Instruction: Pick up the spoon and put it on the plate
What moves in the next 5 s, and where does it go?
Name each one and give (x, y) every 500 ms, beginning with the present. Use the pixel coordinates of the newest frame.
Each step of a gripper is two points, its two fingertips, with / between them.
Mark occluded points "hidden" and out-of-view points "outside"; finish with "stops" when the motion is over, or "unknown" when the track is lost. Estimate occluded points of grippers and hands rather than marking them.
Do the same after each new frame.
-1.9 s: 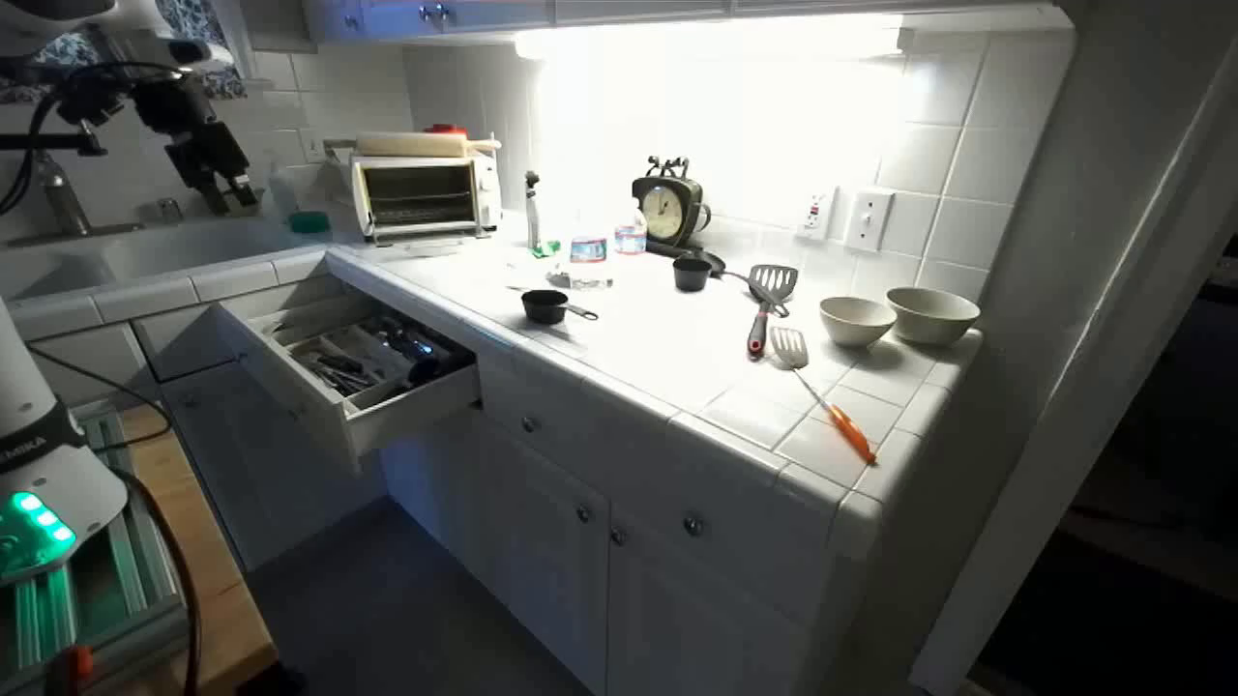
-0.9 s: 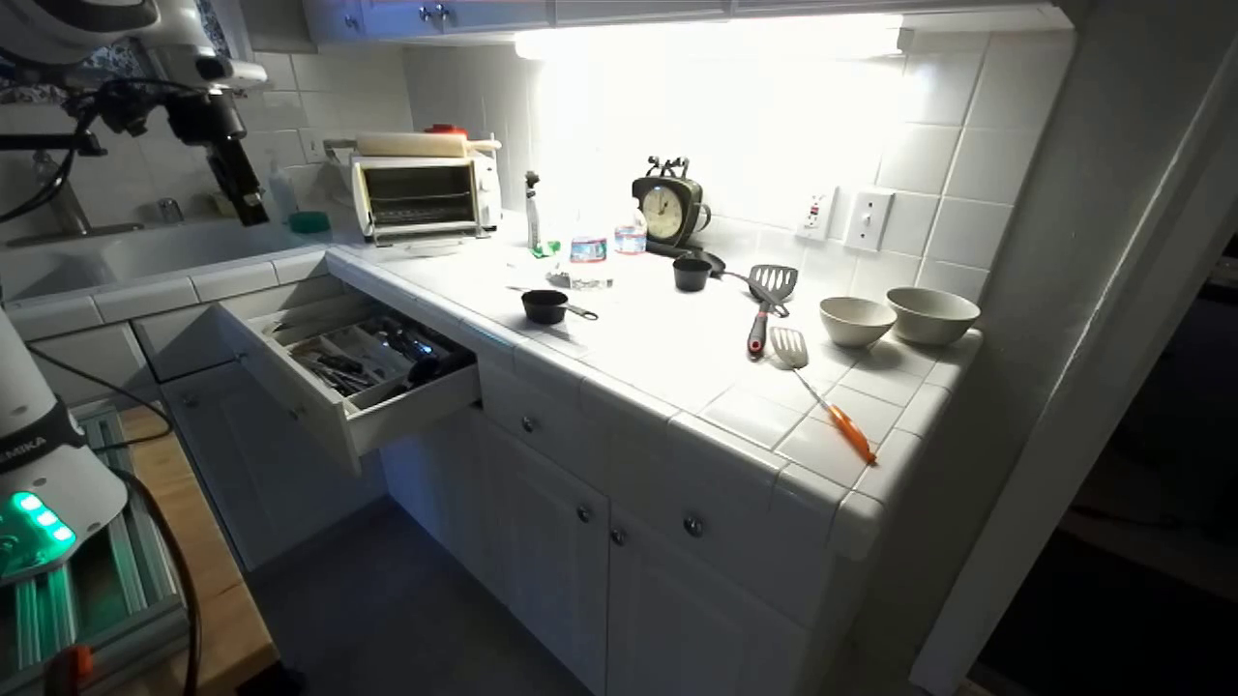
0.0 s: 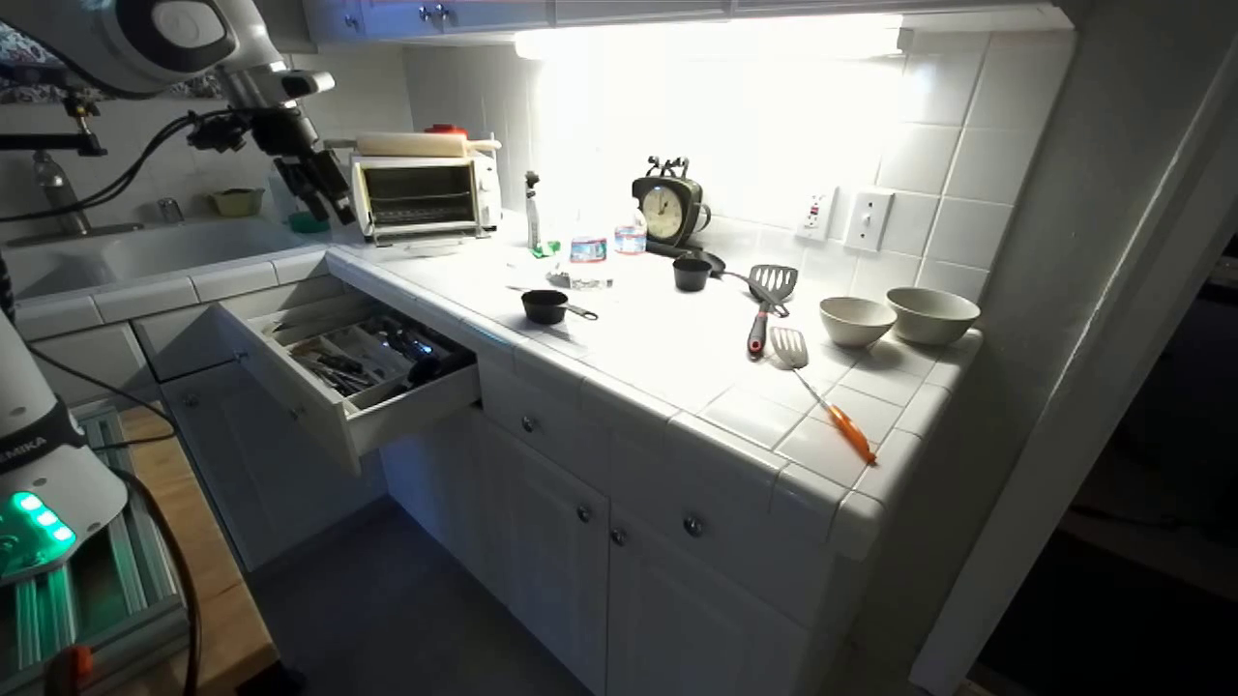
gripper: (351, 221)/(327, 219) (356, 225)/(339, 223) (375, 244)/(378, 241) (413, 252)/(416, 245) (441, 258)/(444, 248) (452, 255)/(454, 246) (476, 258)/(474, 247) (502, 264)/(494, 251) (508, 272)/(503, 257) (513, 277)/(510, 262) (520, 274)/(515, 258)

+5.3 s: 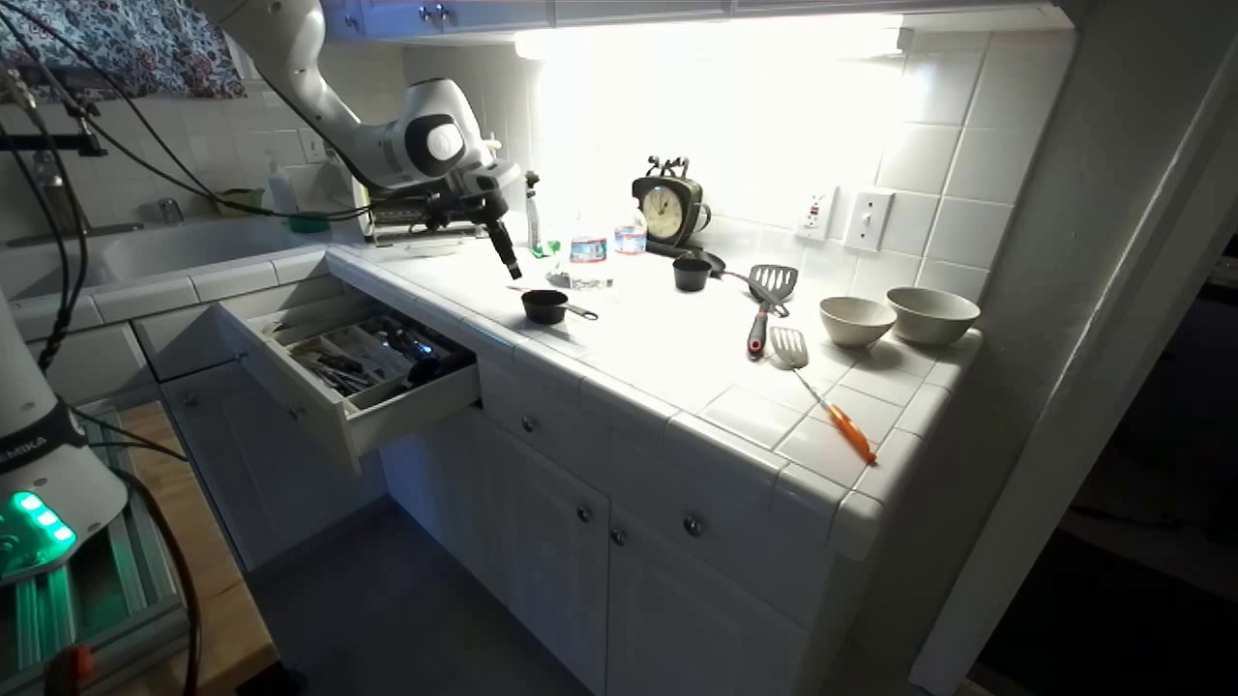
gripper: (518, 277)/(514, 262) (520, 288)/(514, 271) (527, 295)/(519, 277) (533, 294)/(528, 282) (532, 289)/(531, 287) (532, 288)/(531, 287) (531, 287)/(530, 286) (532, 283)/(531, 282) (533, 272)/(531, 270) (532, 279)/(521, 270) (531, 289)/(516, 277)

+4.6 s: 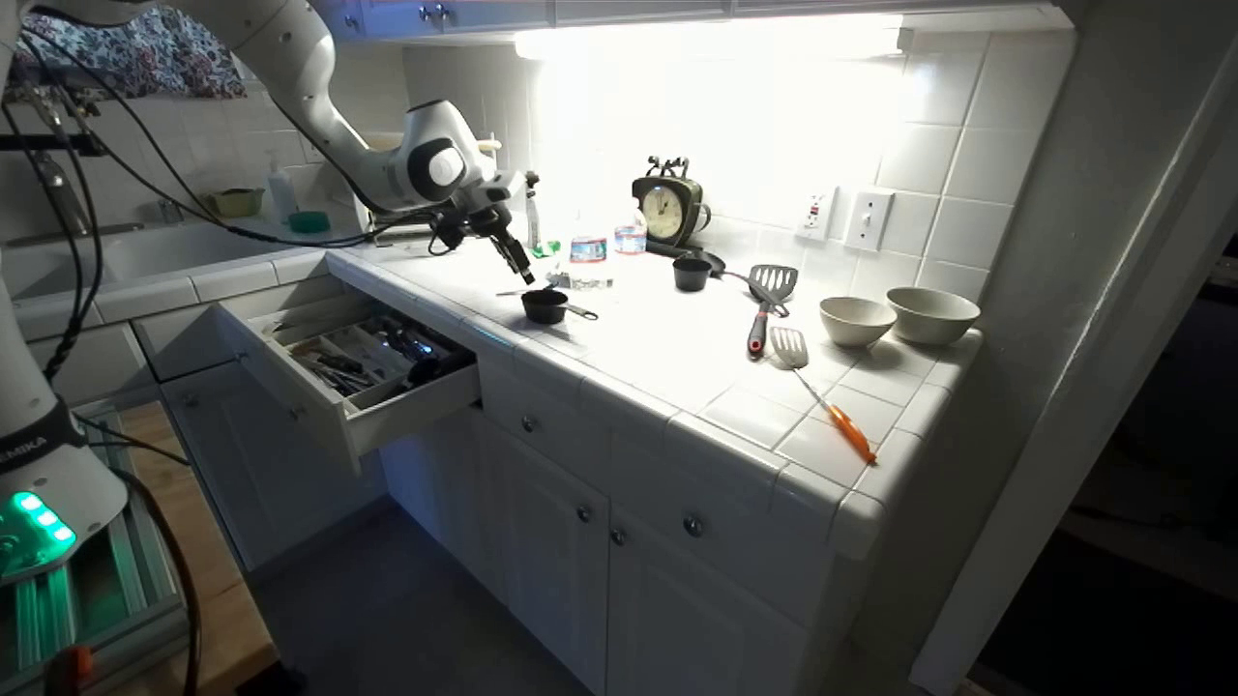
silver spoon: (528, 290) (528, 290) (528, 290) (528, 290) (528, 285) (527, 270) (528, 264) stops

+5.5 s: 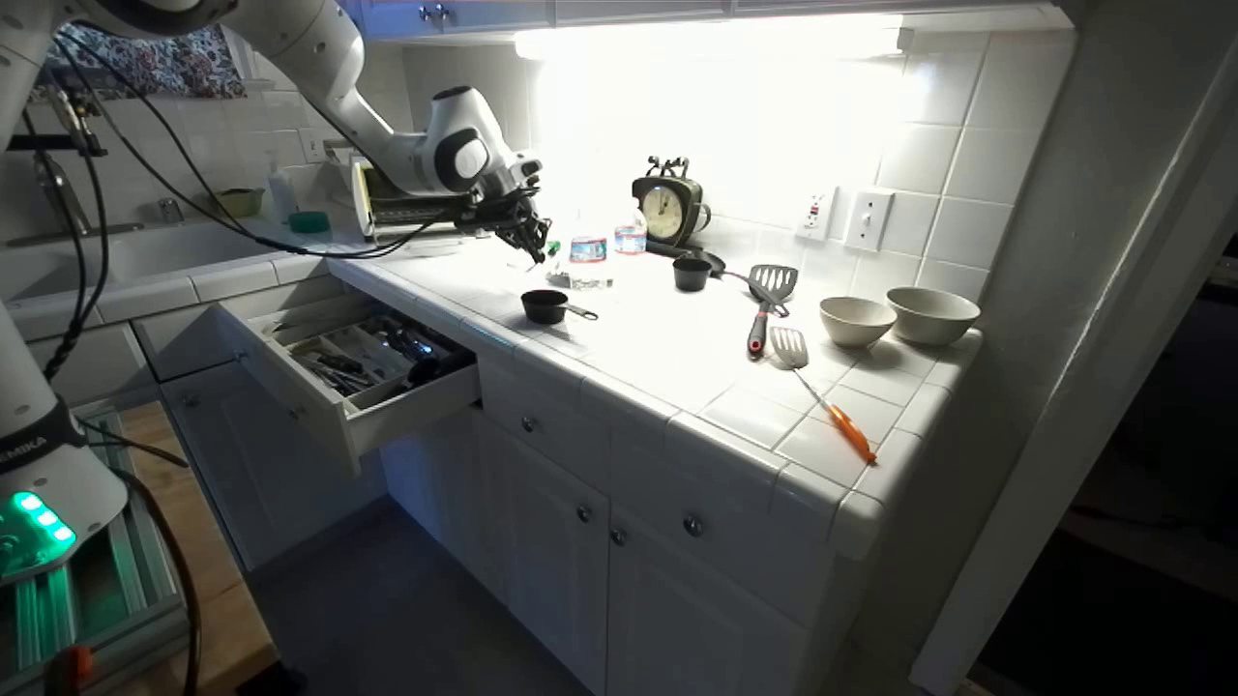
gripper: (543, 261)/(540, 261) (546, 263)/(543, 263) (551, 261)/(548, 261) (554, 261)/(551, 262) (559, 263)/(556, 264) (561, 262)/(558, 263) (561, 263)/(558, 264) (562, 263)/(558, 265) (572, 255)/(550, 265) (577, 250)/(543, 264) (579, 242)/(546, 255)

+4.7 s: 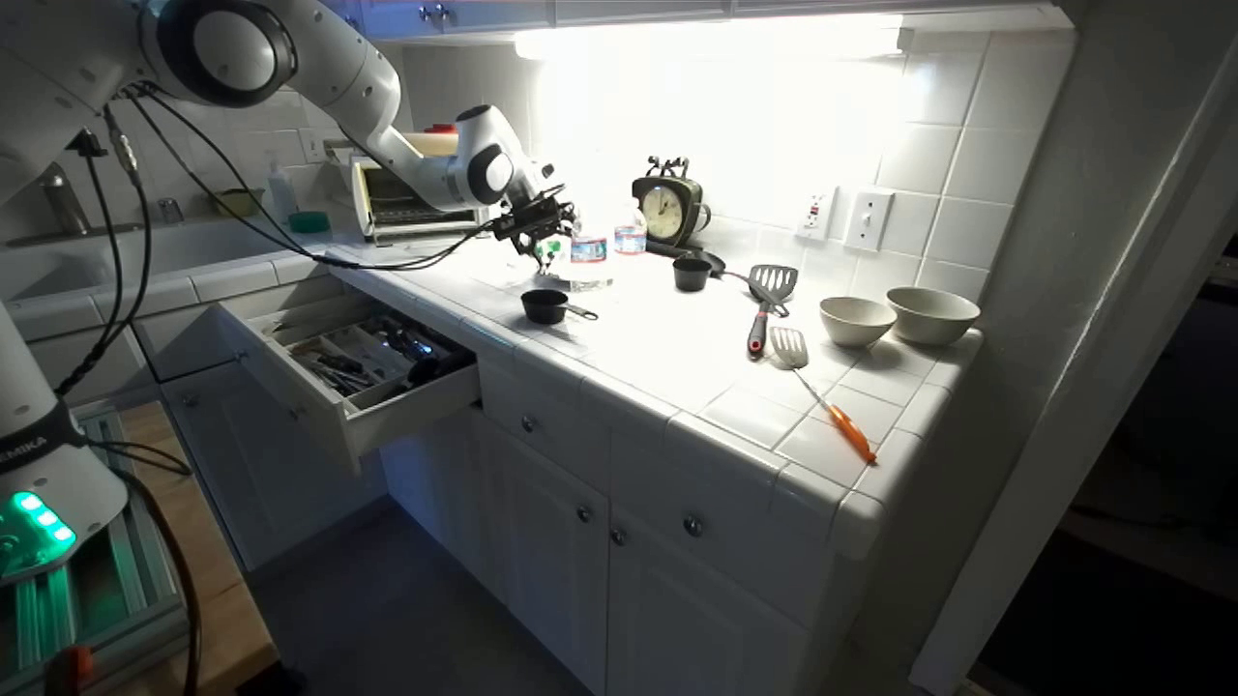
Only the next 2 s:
gripper: (577, 249)/(543, 263) (579, 239)/(546, 251) (567, 242)/(534, 249) (531, 243)/(500, 241) (510, 245)/(486, 238)

